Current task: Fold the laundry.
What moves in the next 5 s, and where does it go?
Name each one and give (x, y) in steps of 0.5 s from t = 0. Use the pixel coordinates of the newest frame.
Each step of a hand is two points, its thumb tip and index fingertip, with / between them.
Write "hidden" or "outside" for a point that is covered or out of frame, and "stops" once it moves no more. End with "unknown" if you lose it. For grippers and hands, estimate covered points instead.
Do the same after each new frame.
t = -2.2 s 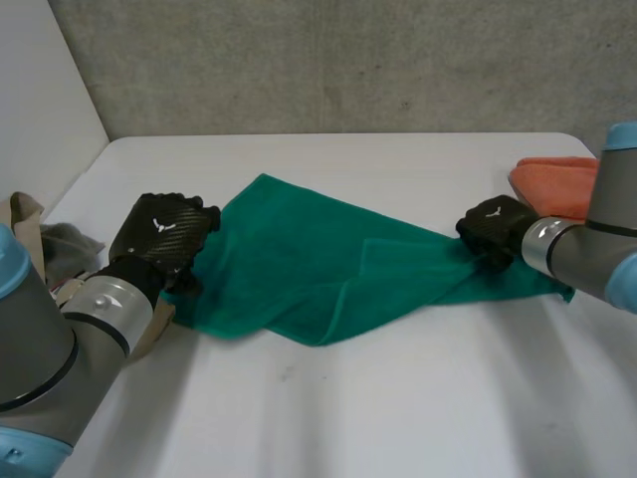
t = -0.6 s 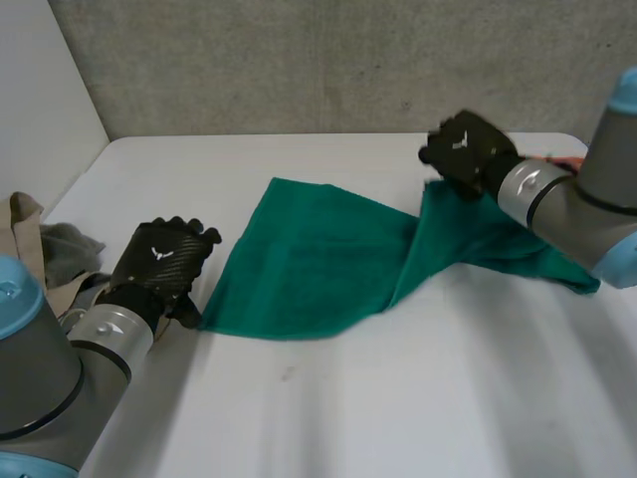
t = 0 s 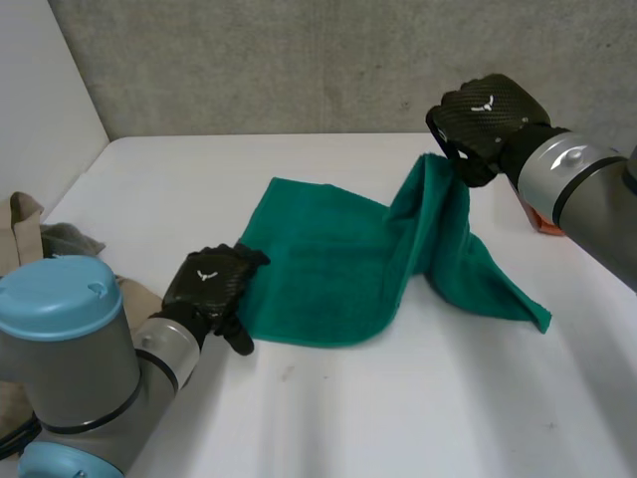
green towel: (374, 257) (383, 253) (388, 252) (388, 254) (386, 256) (391, 251) (398, 245) (341, 224) (284, 203) (234, 177) (314, 187)
left robot hand: (246, 350)/(266, 260) (238, 351)/(257, 273) (233, 329)/(248, 276) (235, 328)/(249, 279) (236, 340)/(251, 279) (211, 282)/(221, 239) (179, 206)/(183, 189) (161, 145)/(167, 122) (143, 84)/(152, 55) (84, 39)/(98, 14) (96, 147)/(108, 127)
right robot hand: (467, 177)/(451, 158) (503, 180)/(490, 157) (521, 189)/(509, 165) (524, 196)/(511, 173) (522, 201)/(509, 178) (532, 202)/(517, 181) (545, 202)/(529, 183) (494, 199)/(471, 160) (442, 196)/(413, 137) (390, 215)/(372, 174) (460, 186)/(444, 165)

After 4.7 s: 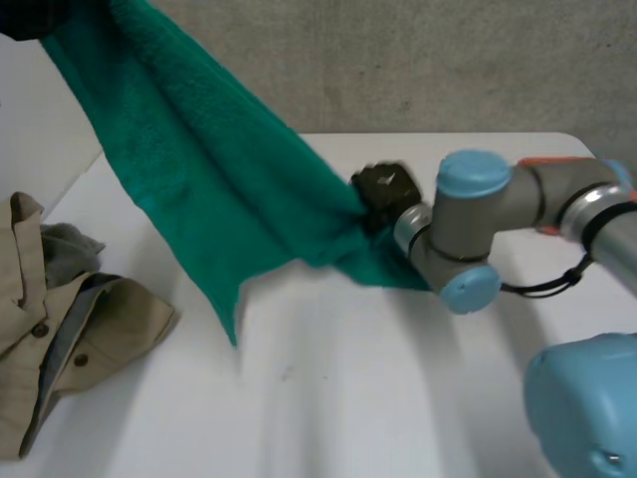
green towel: (217, 165) (378, 201) (346, 138) (321, 239) (343, 250) (355, 256) (351, 253) (345, 253) (343, 250) (342, 224) (337, 170)
left robot hand: (50, 25)/(66, 5) (127, 229)/(136, 208) (134, 162)/(138, 141) (169, 228)/(174, 208) (164, 225)/(169, 206) (157, 221)/(163, 202) (148, 216)/(154, 197) (144, 216)/(150, 197) (136, 214)/(143, 194) (125, 174)/(133, 153) (122, 87)/(131, 64)
right robot hand: (369, 228)/(360, 205) (521, 158)/(500, 137) (488, 121)/(472, 97) (446, 230)/(431, 209) (483, 251)/(465, 212) (504, 264)/(486, 220) (504, 265)/(490, 238) (510, 280)/(496, 254) (516, 268)/(502, 242) (531, 192)/(520, 173) (569, 67)/(561, 42)

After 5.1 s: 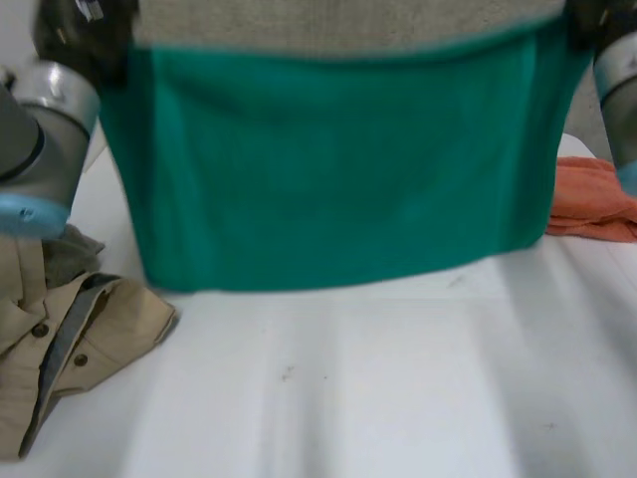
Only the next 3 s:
green towel: (336, 159) (338, 151) (345, 196) (354, 255) (356, 263) (363, 263) (388, 264)
left robot hand: (121, 70)/(130, 46) (154, 163)/(160, 145) (168, 196)/(175, 178) (178, 213)/(186, 194) (190, 225)/(206, 161) (203, 273)/(226, 183) (197, 269)/(218, 176)
right robot hand: (576, 42)/(569, 16) (535, 126)/(527, 106) (525, 175)/(515, 156) (524, 215)/(512, 195) (520, 234)/(500, 167) (555, 287)/(532, 237) (616, 260)/(607, 244)

